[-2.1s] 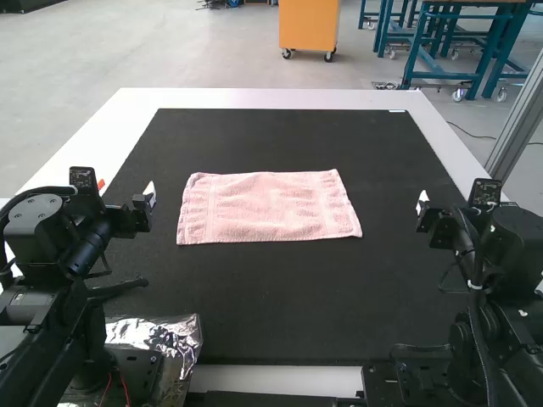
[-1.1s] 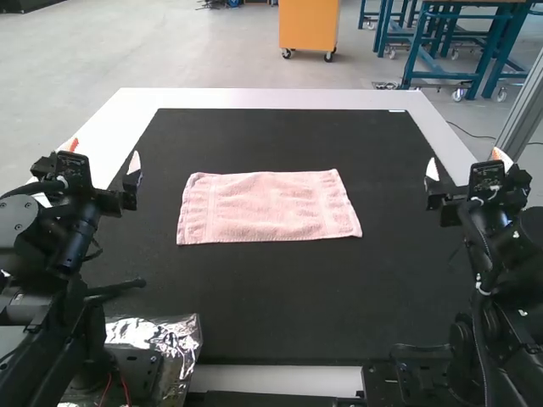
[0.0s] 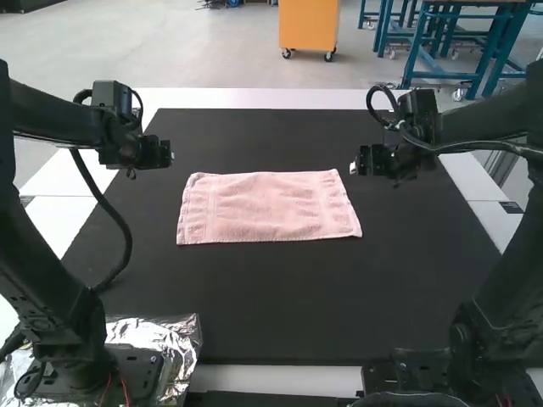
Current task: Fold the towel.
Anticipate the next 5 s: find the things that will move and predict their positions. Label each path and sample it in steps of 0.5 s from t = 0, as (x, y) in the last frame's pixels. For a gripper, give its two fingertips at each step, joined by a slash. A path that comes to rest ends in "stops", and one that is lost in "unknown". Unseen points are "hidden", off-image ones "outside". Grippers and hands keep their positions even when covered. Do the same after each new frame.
pink towel: (268, 208) (268, 208) (268, 208) (268, 208) (268, 208) (268, 208) (270, 208) (276, 205) (277, 210) (277, 222) (278, 225)
robot's left gripper: (130, 163)/(168, 159) (153, 186)/(187, 183) (163, 184)/(196, 182) (166, 186)/(198, 184) (168, 191)/(197, 191) (191, 190)/(191, 190) (191, 186)/(191, 186) (186, 175)/(186, 175) (186, 184)/(186, 184) (185, 216)/(185, 216) (161, 220)/(197, 220)
robot's right gripper: (350, 168)/(382, 165) (328, 175)/(357, 169) (324, 179)/(351, 172) (322, 183)/(348, 175) (322, 185)/(349, 178) (331, 183)/(331, 183) (332, 172)/(332, 172) (346, 168)/(346, 168) (356, 176)/(356, 176) (360, 214)/(360, 214) (349, 212)/(378, 207)

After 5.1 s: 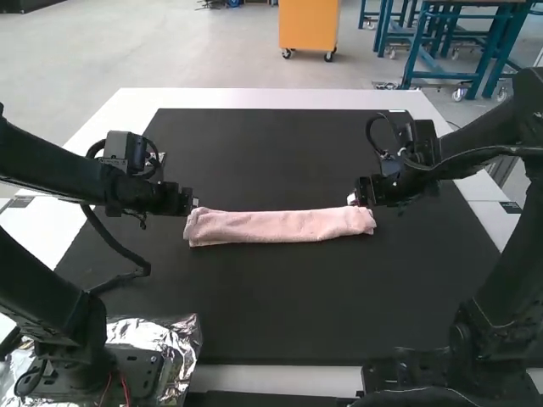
pink towel: (278, 226) (278, 226) (280, 225) (276, 220) (257, 221) (244, 223) (235, 223) (231, 224) stops
robot's left gripper: (159, 205)/(195, 205) (154, 193)/(190, 192) (155, 194)/(191, 192) (156, 186)/(191, 185) (124, 177)/(162, 173) (112, 176)/(151, 171) (113, 183)/(152, 179) (113, 185)/(152, 181) (113, 186)/(153, 181) (115, 184)/(154, 180) (120, 184)/(158, 180)
robot's right gripper: (349, 200)/(378, 195) (349, 212)/(377, 207) (362, 216)/(362, 216) (362, 190)/(362, 190) (284, 201)/(284, 201) (241, 203)/(241, 203) (211, 210)/(211, 210) (180, 215)/(207, 205) (206, 139)/(217, 137) (231, 177)/(231, 177) (216, 201)/(216, 201)

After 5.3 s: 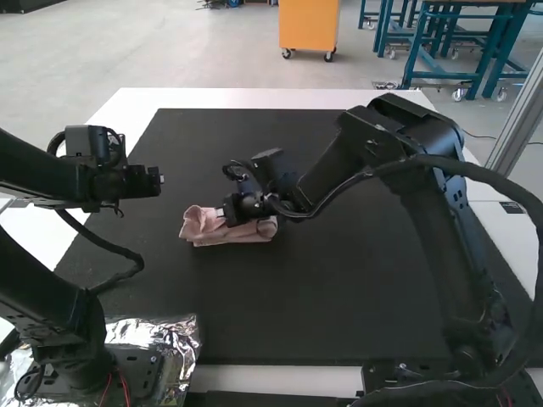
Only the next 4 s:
robot's left gripper: (120, 183)/(158, 178) (120, 183)/(159, 178) (119, 178)/(158, 173) (112, 128)/(154, 125) (114, 90)/(160, 88) (50, 37)/(112, 43) (28, 64)/(94, 72) (63, 142)/(124, 148) (82, 197)/(128, 184)
robot's right gripper: (208, 211)/(208, 211) (201, 231)/(201, 231) (195, 225)/(203, 223) (217, 117)/(243, 115) (335, 0)/(375, 0) outside (537, 30)/outside (446, 146)/(505, 147) (424, 193)/(474, 194)

